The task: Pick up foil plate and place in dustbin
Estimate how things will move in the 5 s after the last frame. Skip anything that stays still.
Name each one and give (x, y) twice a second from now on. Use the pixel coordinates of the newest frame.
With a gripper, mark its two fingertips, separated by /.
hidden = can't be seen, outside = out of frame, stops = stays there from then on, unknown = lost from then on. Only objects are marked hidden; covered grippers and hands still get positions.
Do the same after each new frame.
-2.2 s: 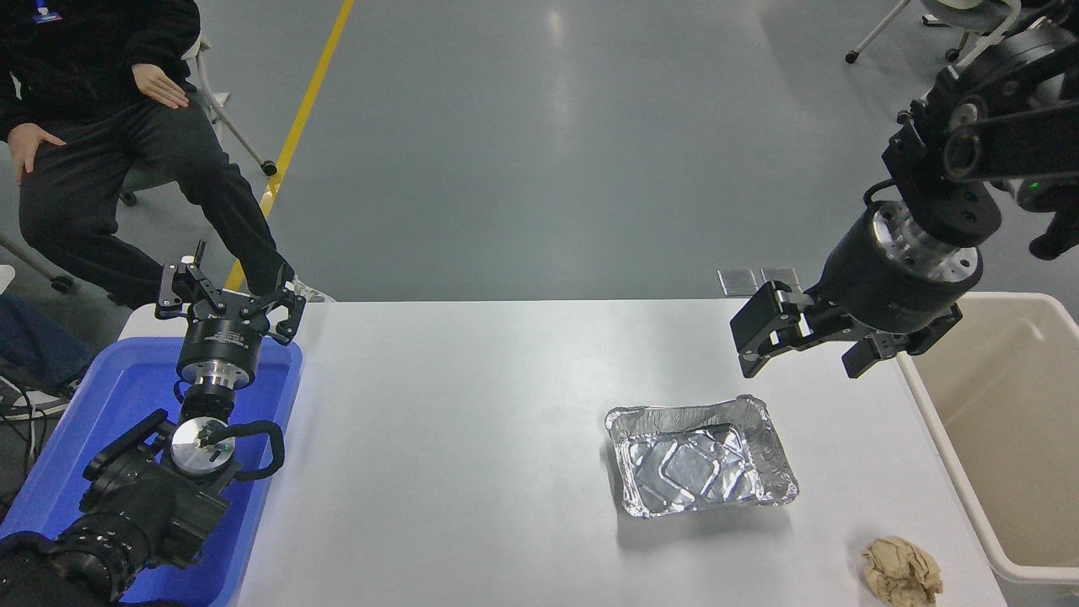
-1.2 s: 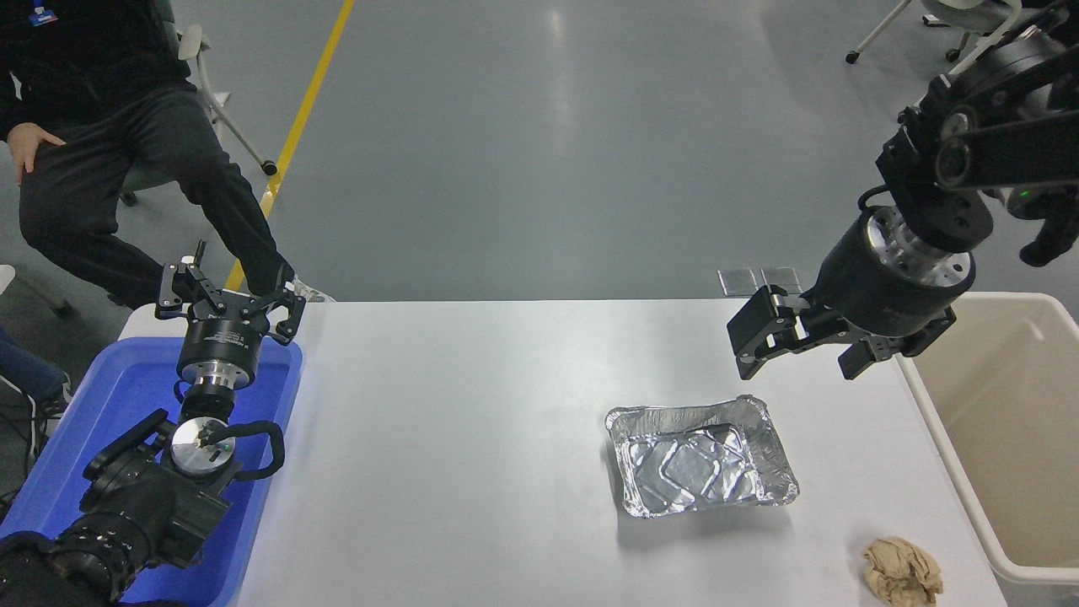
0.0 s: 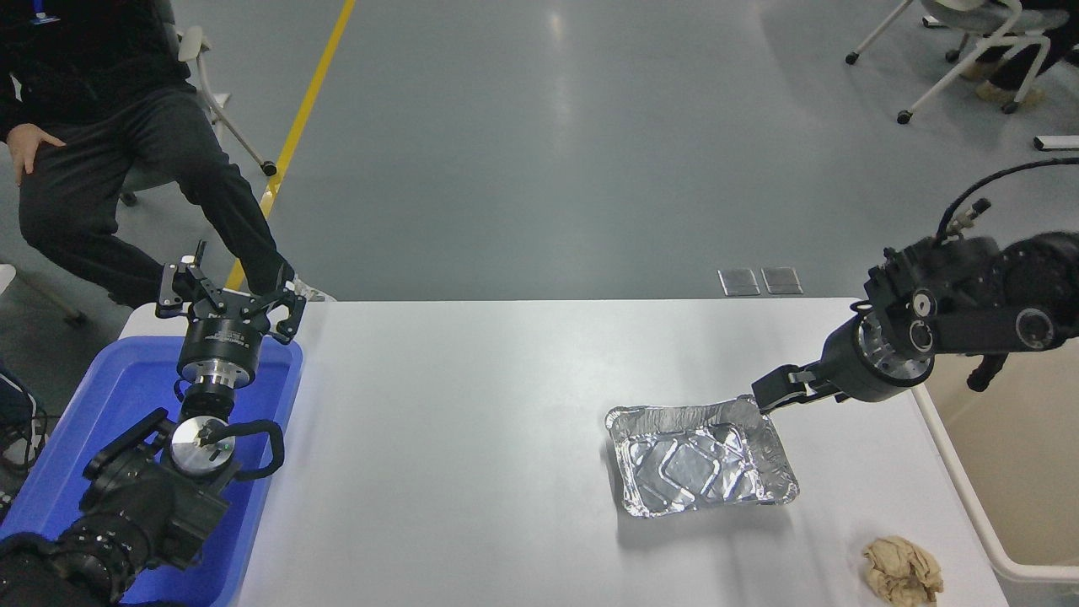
silver foil tray: (700, 457) (700, 457) (700, 457) (700, 457) (699, 456) (709, 435) (747, 380) (808, 321) (894, 246) (996, 137) (1045, 220)
robot's right gripper: (769, 404)/(840, 393) (754, 435)/(819, 427) (751, 444)/(811, 438) (764, 449)/(781, 448) (772, 451)/(772, 451) (776, 442)/(776, 442) (830, 368)/(830, 368) (914, 299)/(914, 299) (991, 240)/(991, 240) outside outside

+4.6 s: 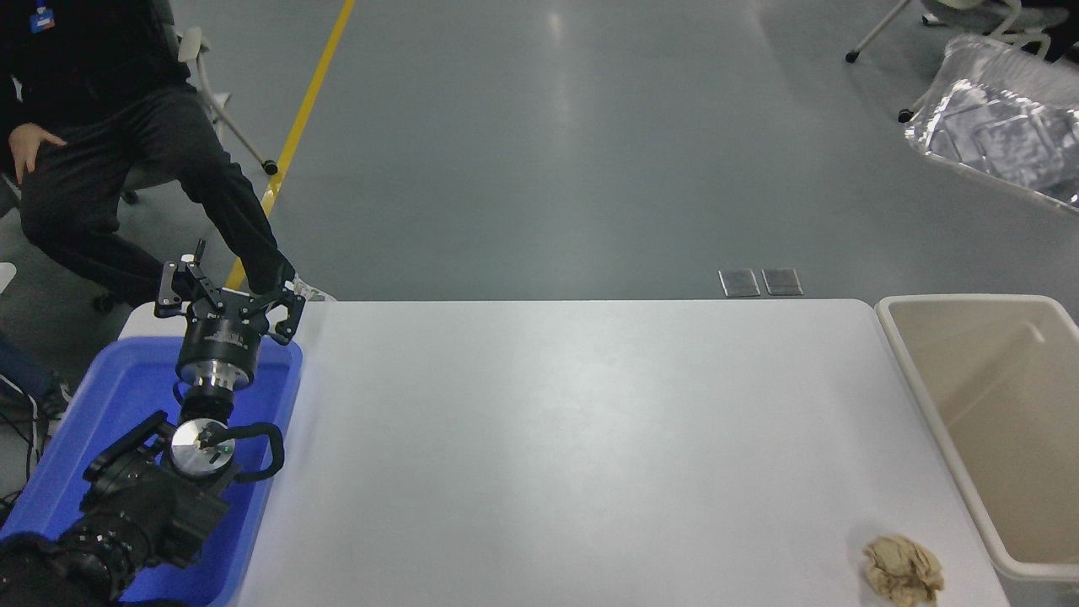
silver foil tray: (1013, 123) (1053, 242) (1057, 344) (1034, 404) hidden hidden hidden hidden hidden hidden hidden
robot's right gripper: outside outside outside outside outside (1072, 348)/outside (1002, 237)/(1032, 297) (915, 245)/(968, 288) (847, 259)/(912, 287) (778, 310)/(851, 318) (747, 359)/(828, 345)

